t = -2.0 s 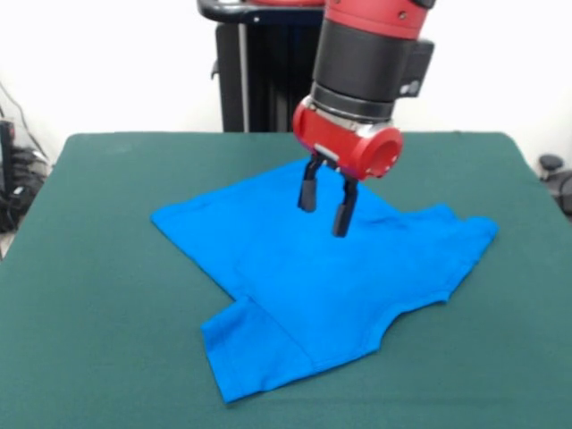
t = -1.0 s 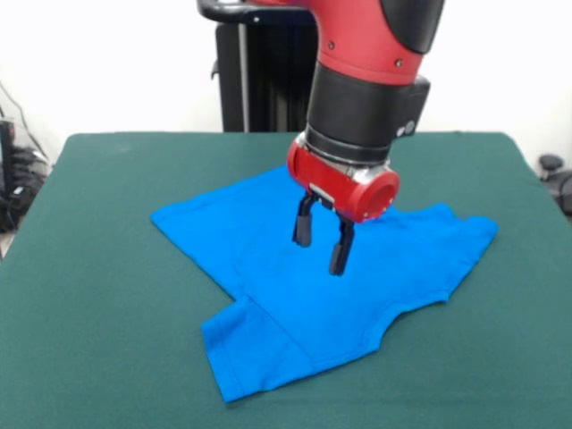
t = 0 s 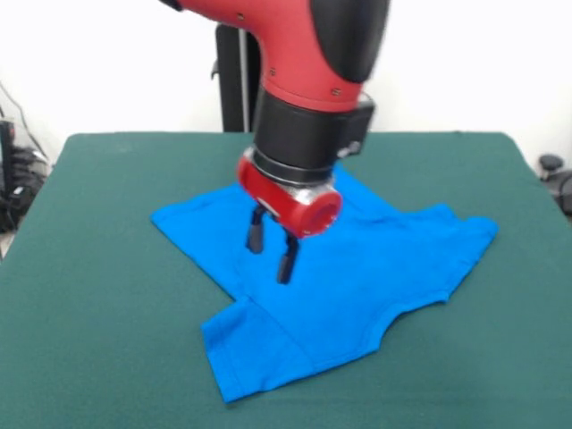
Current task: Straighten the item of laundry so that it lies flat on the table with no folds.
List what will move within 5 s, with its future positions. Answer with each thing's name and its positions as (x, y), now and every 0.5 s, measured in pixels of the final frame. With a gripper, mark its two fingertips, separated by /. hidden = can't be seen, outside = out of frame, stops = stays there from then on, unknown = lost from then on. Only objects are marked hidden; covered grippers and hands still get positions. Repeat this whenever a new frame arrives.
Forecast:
gripper: (282, 284)/(260, 261) (182, 245)/(165, 221) (170, 250)/(152, 226) (199, 267)/(179, 244) (189, 284)/(169, 261) (194, 297)/(172, 274) (202, 312)/(182, 290) (210, 317)/(189, 294) (217, 318)/(195, 295) (219, 324)/(197, 301) (220, 335)/(198, 312)

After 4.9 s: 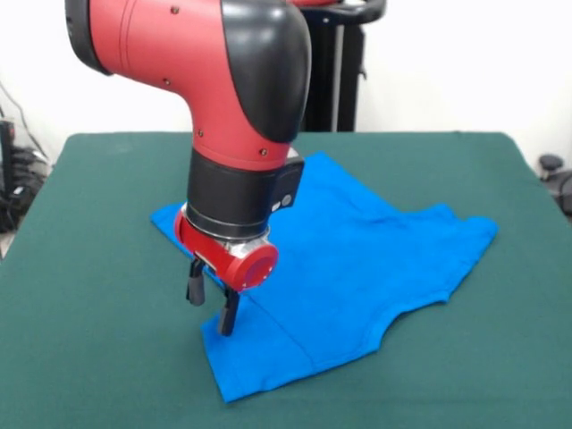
gripper: (219, 333)/(197, 310) (226, 340)/(204, 318) (228, 341)/(207, 319) (227, 341)/(205, 319) (212, 337)/(190, 314) (200, 329)/(177, 307) (205, 332)/(181, 310) (201, 338)/(178, 316) (204, 336)/(180, 315) (219, 327)/(196, 308) (223, 326)/(200, 307)

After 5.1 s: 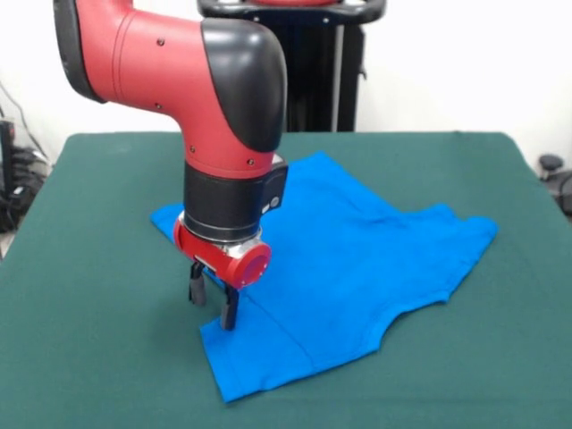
gripper: (223, 329)/(200, 310) (225, 338)/(200, 320) (225, 338)/(200, 320) (224, 337)/(199, 319) (218, 324)/(193, 306) (218, 297)/(191, 279) (261, 268)/(234, 251) (317, 246)/(289, 231) (348, 238)/(319, 224) (366, 235)/(338, 220) (423, 231)/(392, 217)

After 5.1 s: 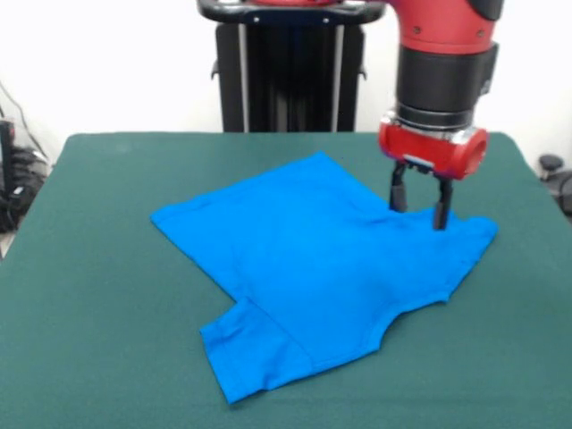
gripper: (436, 230)/(404, 217) (449, 225)/(418, 213) (443, 224)/(414, 212) (440, 229)/(411, 216) (454, 229)/(424, 216) (474, 229)/(443, 217) (464, 244)/(436, 231) (457, 255)/(431, 241) (459, 257)/(433, 243) stops

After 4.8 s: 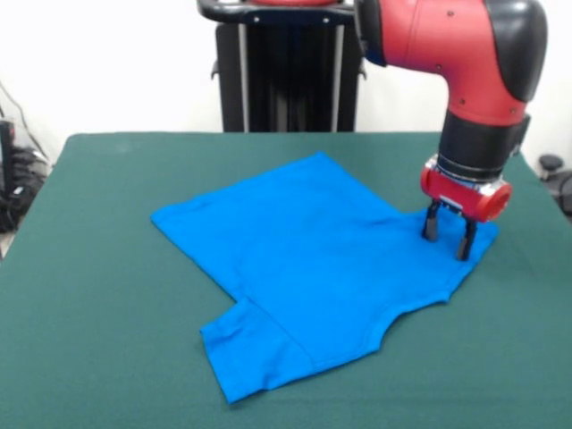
gripper: (458, 260)/(433, 245) (459, 262)/(434, 246) (460, 265)/(435, 249) (460, 266)/(436, 250) (460, 267)/(436, 250) (466, 263)/(441, 247) (502, 237)/(473, 222) (508, 211)/(478, 198) (479, 215)/(453, 201) (458, 207)/(434, 193) (450, 191)/(426, 178)

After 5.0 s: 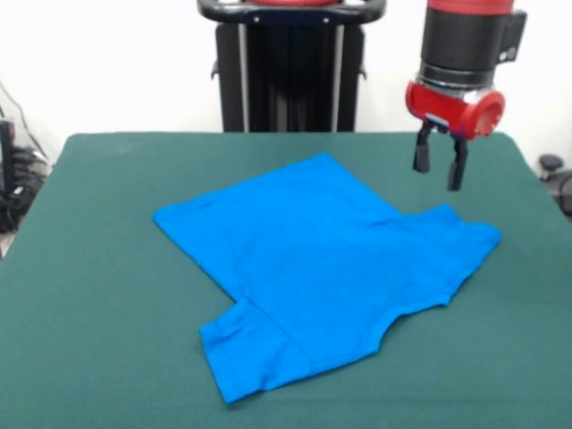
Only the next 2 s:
gripper: (450, 191)/(426, 178) (420, 180)/(395, 165) (325, 194)/(303, 175) (198, 193)/(180, 172) (154, 185)/(135, 164)

